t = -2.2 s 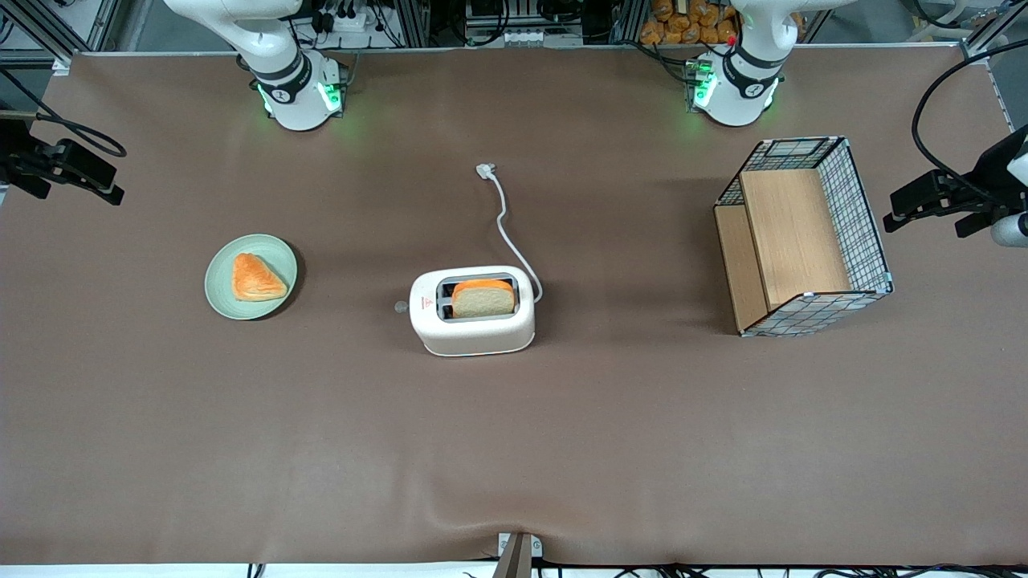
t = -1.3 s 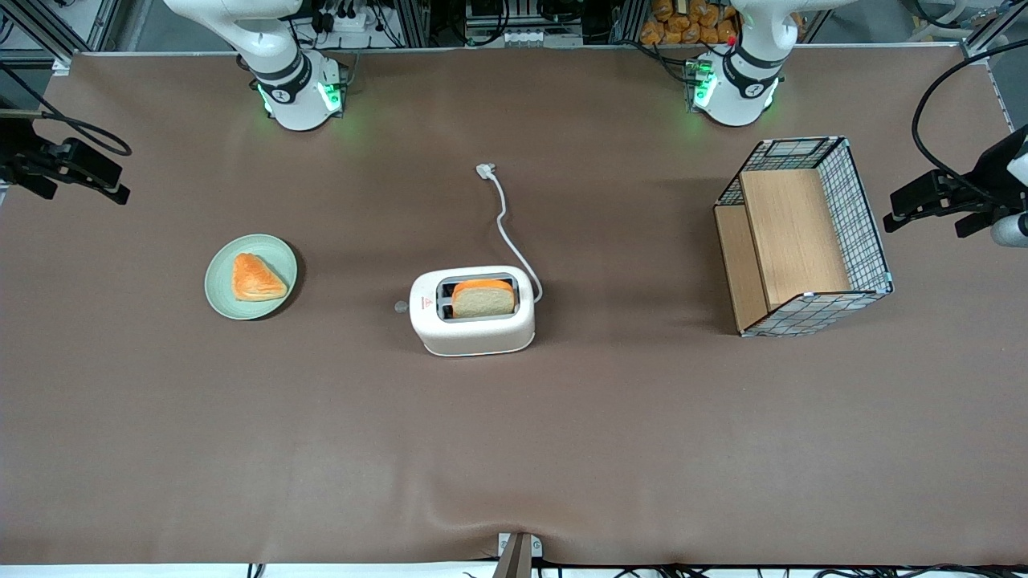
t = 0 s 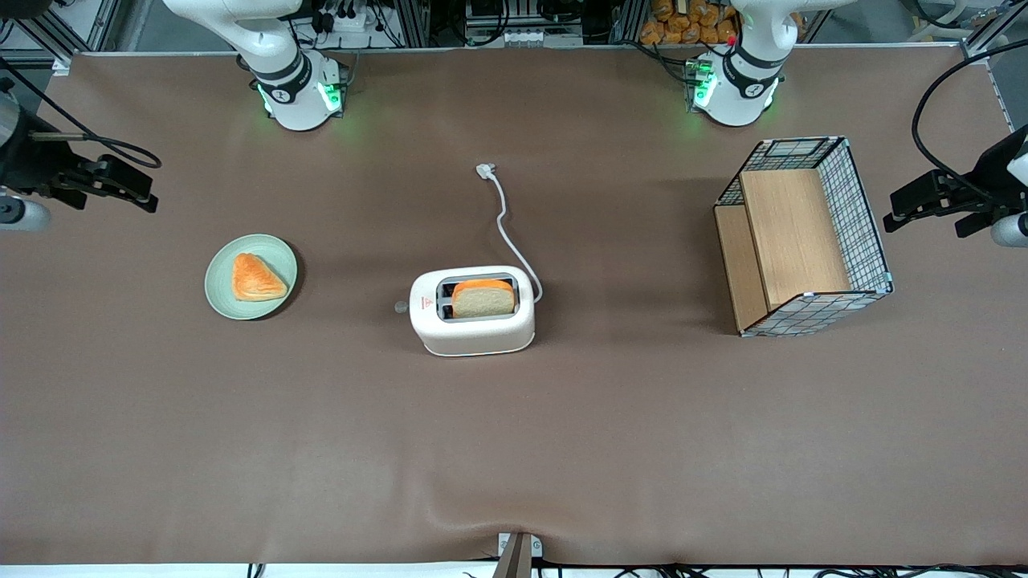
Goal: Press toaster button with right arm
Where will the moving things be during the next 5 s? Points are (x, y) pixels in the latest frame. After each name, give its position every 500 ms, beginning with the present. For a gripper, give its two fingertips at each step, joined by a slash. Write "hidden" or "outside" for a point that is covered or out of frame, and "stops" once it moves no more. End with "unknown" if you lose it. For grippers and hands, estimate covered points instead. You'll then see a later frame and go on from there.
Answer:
gripper: (91, 204)/(156, 207) (183, 224)/(233, 221) (277, 262)/(284, 261) (343, 294)/(344, 294) (375, 298)/(376, 298) (387, 306)/(387, 306) (393, 309)/(393, 309) (397, 307)/(397, 307) (402, 305)/(402, 305) (403, 310)/(404, 310) (403, 315)/(403, 315)

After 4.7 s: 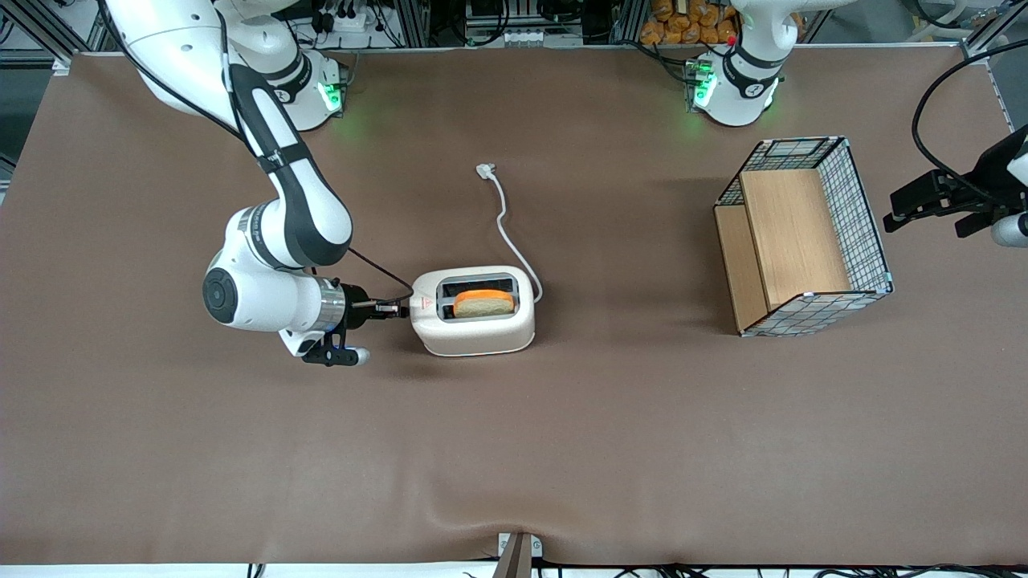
gripper: (403, 312)/(404, 312) (403, 316)/(404, 315) (405, 318)/(405, 318) (406, 319)/(406, 319) (406, 319)/(406, 319) (406, 319)/(406, 319) (406, 319)/(406, 319) (406, 319)/(406, 319) (403, 318)/(404, 318) (381, 320)/(388, 320) (323, 341)/(357, 337)

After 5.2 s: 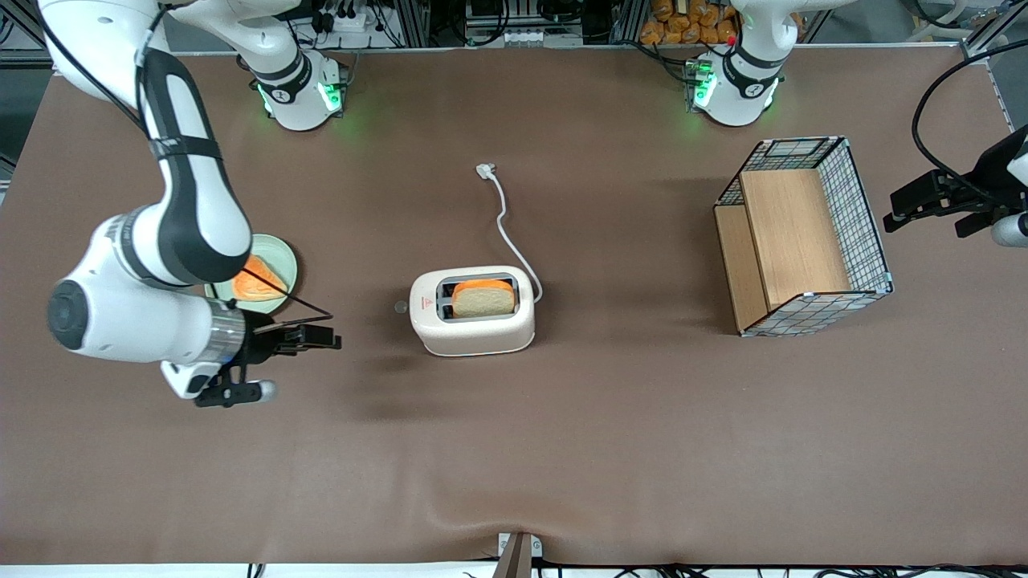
gripper: (297, 350)/(339, 344) (245, 359)/(287, 349) (127, 280)/(185, 268) (63, 191)/(132, 190) (69, 181)/(136, 183) (66, 184)/(133, 187) (62, 185)/(129, 189) (59, 186)/(125, 191) (58, 187)/(125, 192) (55, 189)/(122, 194) (44, 194)/(109, 200)

